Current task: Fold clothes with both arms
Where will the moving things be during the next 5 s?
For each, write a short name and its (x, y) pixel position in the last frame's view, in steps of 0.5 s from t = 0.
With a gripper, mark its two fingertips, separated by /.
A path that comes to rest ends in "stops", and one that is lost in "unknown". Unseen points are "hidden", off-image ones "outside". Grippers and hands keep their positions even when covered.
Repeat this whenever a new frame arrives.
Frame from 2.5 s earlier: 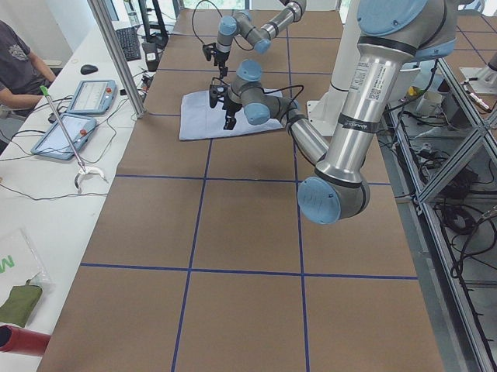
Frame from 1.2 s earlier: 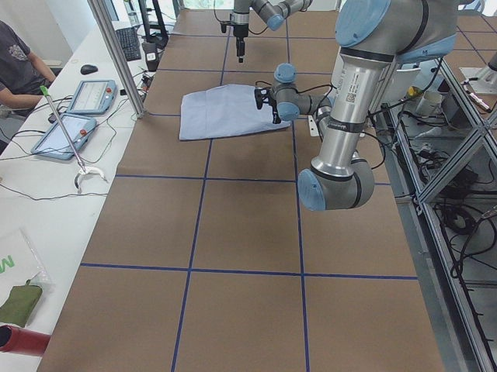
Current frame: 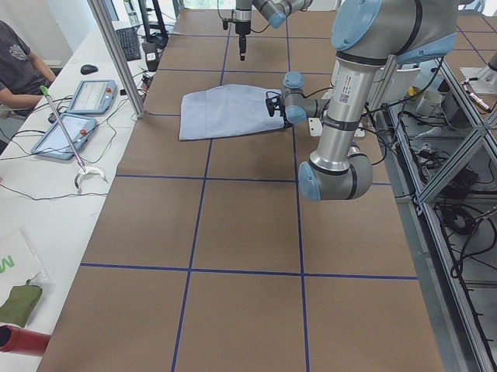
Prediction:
robot's left gripper: (286, 128)/(282, 116) (285, 125)/(283, 119) (284, 119)/(284, 118) (281, 117)/(281, 117) (277, 117)/(277, 117) stops
robot's right gripper: (243, 61)/(242, 56) (243, 61)/(242, 56) (243, 62)/(244, 56) (251, 72)/(254, 67) (266, 90)/(271, 83) (277, 97)/(284, 90) (280, 98)/(289, 91) (278, 99)/(288, 92) (276, 100)/(286, 93) stops

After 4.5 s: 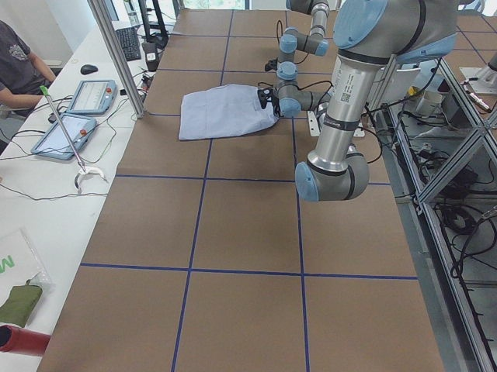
light blue garment: (228, 112) (228, 112) (228, 112) (228, 112) (229, 112) (234, 112) (238, 112) (250, 112) (262, 113) (258, 116) (254, 118)
robot's left gripper: (275, 115)/(275, 115) (275, 115)/(275, 115) (275, 115)/(275, 115) (275, 115)/(275, 115) (275, 115)/(275, 115) (278, 110)/(277, 110) (284, 105)/(284, 105) (303, 102)/(303, 102) (308, 97)/(307, 97) (283, 97)/(282, 97) (263, 107)/(263, 107)
robot's right gripper: (275, 101)/(285, 94) (275, 102)/(285, 95) (275, 102)/(285, 95) (278, 101)/(282, 99) (278, 99)/(279, 99) (280, 94)/(280, 94) (289, 86)/(290, 86) (299, 75)/(299, 75) (294, 74)/(294, 73) (273, 73)/(273, 73) (254, 81)/(255, 81)

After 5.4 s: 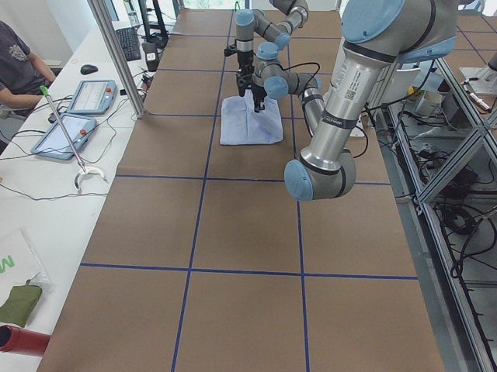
robot's left gripper: (256, 112)/(256, 112) (242, 119)/(242, 119) (234, 125)/(234, 125) (229, 125)/(229, 125) (223, 131)/(221, 119) (220, 131)/(218, 116) (214, 137)/(215, 120) (198, 161)/(205, 143) (192, 212)/(205, 192) (192, 265)/(207, 241) (198, 276)/(213, 251)
robot's right gripper: (247, 89)/(247, 89) (239, 97)/(240, 97) (236, 100)/(237, 100) (231, 99)/(232, 99) (220, 94)/(227, 91) (218, 91)/(227, 85) (217, 68)/(222, 61) (221, 35)/(222, 27) (233, 15)/(231, 8) (241, 7)/(237, 1) (247, 5)/outside

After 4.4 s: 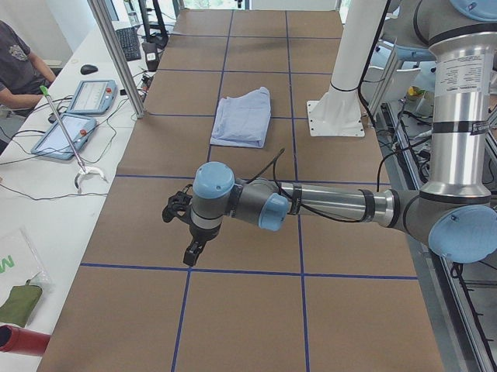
robot's left gripper: (192, 261)/(207, 237) (194, 272)/(209, 247) (207, 289)/(220, 263) (214, 281)/(224, 254) (220, 276)/(228, 248) (220, 275)/(228, 248) (219, 274)/(227, 247) stops
robot's right gripper: (240, 8)/(237, 1) (246, 5)/outside (249, 7)/(247, 1) stops

